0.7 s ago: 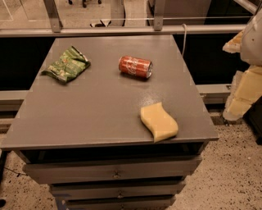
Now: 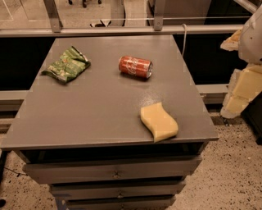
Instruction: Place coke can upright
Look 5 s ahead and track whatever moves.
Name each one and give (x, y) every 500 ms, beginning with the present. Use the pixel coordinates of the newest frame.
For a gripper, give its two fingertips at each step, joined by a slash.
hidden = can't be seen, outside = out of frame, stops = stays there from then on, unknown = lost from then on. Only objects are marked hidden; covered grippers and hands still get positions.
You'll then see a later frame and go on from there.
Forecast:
red coke can: (136, 67) (136, 67) (136, 67) (136, 67) (136, 67) (136, 67) (136, 67) (136, 66) (139, 60) (142, 56) (148, 54)
robot gripper: (226, 114)/(223, 46) (189, 98)/(190, 40) (158, 86)/(165, 38) (135, 78)/(145, 39) (124, 78)/(134, 43) (119, 80)/(129, 48) (120, 81)/(130, 52) (122, 73)/(129, 55) (125, 64)/(131, 48) (129, 56)/(136, 42) (137, 52)/(143, 38)

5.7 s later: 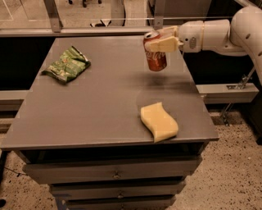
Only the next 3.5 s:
red coke can: (155, 51) (158, 56) (160, 60) (160, 64) (159, 68) stops
robot gripper: (147, 47)/(153, 33) (152, 52)/(157, 38) (155, 57)/(161, 41) (155, 62)/(160, 45) (154, 66)/(158, 50) (156, 73)/(163, 48) (172, 82)/(180, 50) (187, 89)/(196, 52)

